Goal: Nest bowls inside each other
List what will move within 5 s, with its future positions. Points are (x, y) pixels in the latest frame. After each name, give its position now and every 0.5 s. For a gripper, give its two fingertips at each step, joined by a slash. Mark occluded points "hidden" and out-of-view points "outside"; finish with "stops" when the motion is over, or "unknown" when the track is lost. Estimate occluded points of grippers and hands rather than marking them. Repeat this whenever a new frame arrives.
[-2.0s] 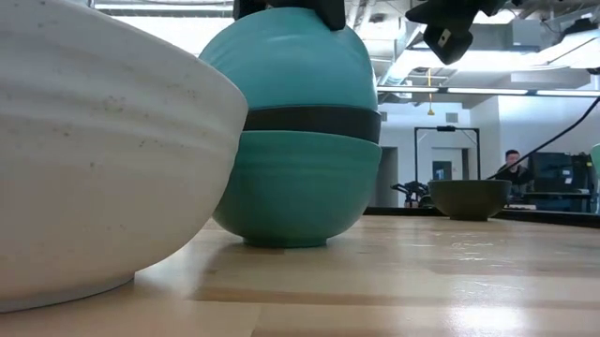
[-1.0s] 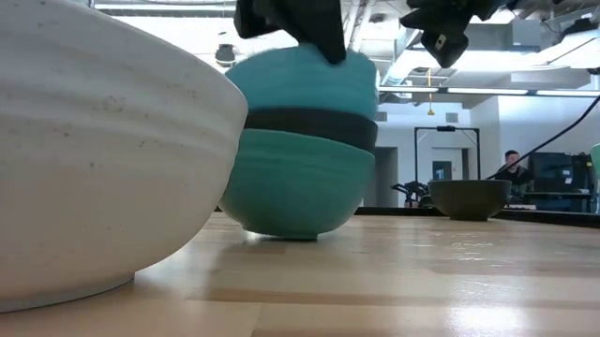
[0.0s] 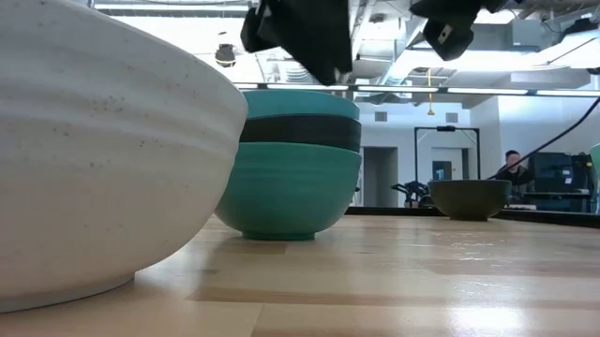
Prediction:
robot's left gripper: (331, 74)/(343, 63) (376, 28)/(390, 15) (412, 38)/(422, 30) (395, 59)/(401, 54) (395, 57)/(400, 53) (401, 10)/(402, 1) (403, 3)/outside (396, 18)/(399, 12) (392, 22)/(395, 16) (391, 24)/(394, 17) (386, 31)/(389, 24)
robot's right gripper: outside/(412, 10) outside (461, 16)/(460, 29) (466, 25)/(471, 35) (482, 71)/(489, 78) (488, 90)/(494, 92) (479, 116)/(485, 117) (480, 159)/(483, 155) (475, 168)/(475, 165) (448, 140)/(451, 135) (441, 137)/(443, 133)

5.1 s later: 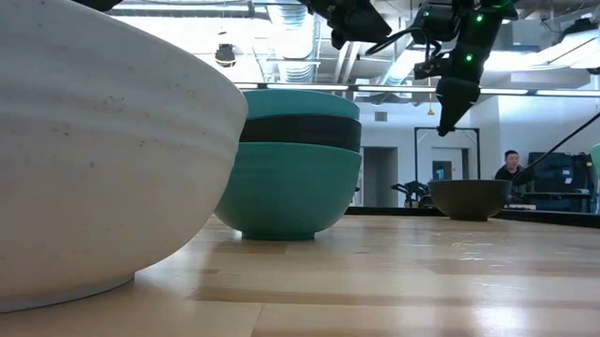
black bowl: (470, 199) (470, 199) (470, 199) (470, 199) (470, 199) (471, 196) (474, 186) (478, 165) (485, 125) (481, 88) (436, 62)
robot's left gripper: (386, 32)/(388, 25) (384, 33)/(386, 26) (384, 34)/(386, 26) (384, 34)/(386, 26) (384, 34)/(386, 26) (384, 34)/(386, 26) (382, 36)/(385, 28) (380, 39)/(383, 31) (363, 2)/outside outside outside
robot's right gripper: (441, 137)/(442, 133) (444, 138)/(448, 135) (479, 160)/(481, 156) (474, 161)/(478, 158) (486, 185)/(489, 180) (473, 195)/(475, 189) (488, 221)/(488, 219) (482, 185)/(482, 184) (502, 144)/(501, 144) (478, 88)/(477, 90) (461, 68)/(460, 70)

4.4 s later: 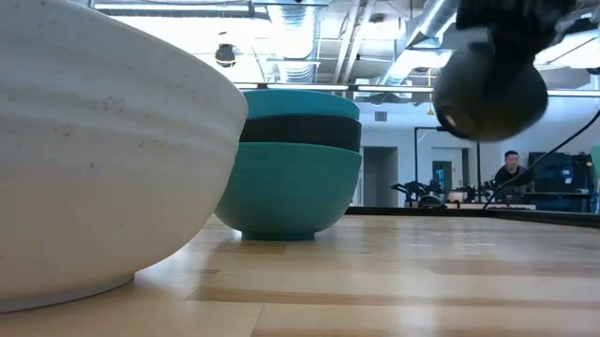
light blue bowl: (280, 141) (280, 141) (280, 141) (281, 141) (283, 140) (285, 140) (291, 146) (272, 158) (267, 161) stops
black bowl: (280, 165) (280, 165) (280, 165) (281, 165) (282, 164) (284, 164) (289, 167) (271, 176) (266, 178) stops
green bowl: (280, 192) (280, 192) (280, 192) (281, 192) (282, 191) (284, 190) (286, 185) (270, 191) stops
black bowl: (490, 93) (445, 67) (400, 42) (364, 30) (343, 38) (321, 45) (306, 89) (277, 108) (270, 110) stops
robot's right gripper: (483, 100)/(483, 101) (468, 68)/(467, 71) (413, 22)/(412, 25) (341, 30)/(340, 32) (345, 83)/(342, 84) (345, 71)/(341, 72) (365, 134)/(352, 130) (325, 66)/(306, 67) (322, 48)/(310, 52) (297, 43)/(288, 48) (295, 42)/(286, 48)

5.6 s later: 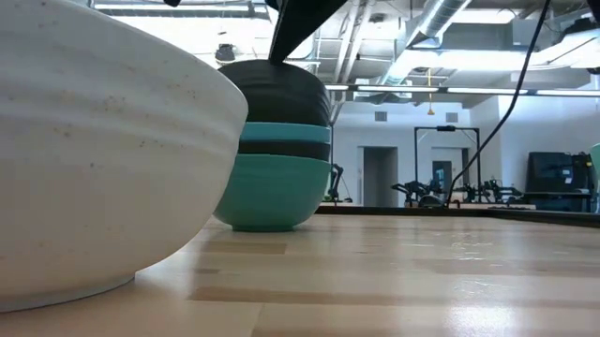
black bowl: (267, 114) (265, 148) stops
robot's left gripper: outside outside outside outside outside outside (151, 24)/(152, 6) (123, 61)/(122, 45) (108, 61)/(105, 45) (102, 114)/(100, 99) (103, 120)/(101, 105)
robot's right gripper: (278, 59)/(275, 60) (288, 101)/(287, 101) (283, 44)/(279, 46) outside outside outside outside outside outside outside outside

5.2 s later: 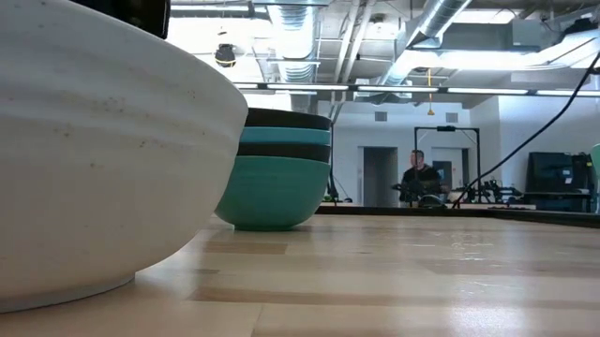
light blue bowl: (264, 166) (264, 166) (264, 166) (264, 166) (264, 166) (264, 166) (278, 165) (293, 165) stops
black bowl: (264, 180) (264, 180) (264, 180) (264, 180) (264, 180) (264, 180) (278, 180) (293, 181) stops
green bowl: (264, 194) (264, 194) (264, 194) (264, 194) (264, 194) (264, 194) (278, 194) (293, 195) stops
black bowl: (265, 148) (265, 148) (265, 148) (265, 148) (265, 148) (265, 148) (279, 145) (293, 143) stops
white speckled bowl: (84, 153) (87, 151) (91, 139) (125, 94) (190, 70) (254, 46) (273, 83) (292, 121) (297, 129) stops
robot's left gripper: (102, 124)/(100, 109) (106, 141)/(104, 124) (102, 153)/(100, 144) (147, 136)/(147, 136) (224, 24)/(224, 24) (243, 47)/(243, 47) (252, 74)/(252, 74) (270, 114)/(271, 113) (283, 102)/(289, 96) outside outside
robot's right gripper: outside outside outside outside outside outside outside/(426, 4) outside/(426, 3) outside/(427, 4) (523, 10)/(516, 23) outside

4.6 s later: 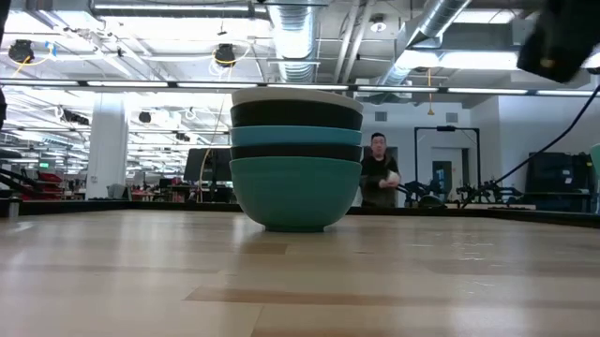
green bowl: (598, 173) (598, 173) (598, 173) (598, 173) (598, 173) (598, 173) (598, 173) (598, 175) (591, 177) (471, 81) (351, 24)
robot's right gripper: (554, 42)/(547, 53) outside outside outside outside outside/(593, 152) outside outside outside (461, 97)/(461, 98) (358, 53)/(359, 53)

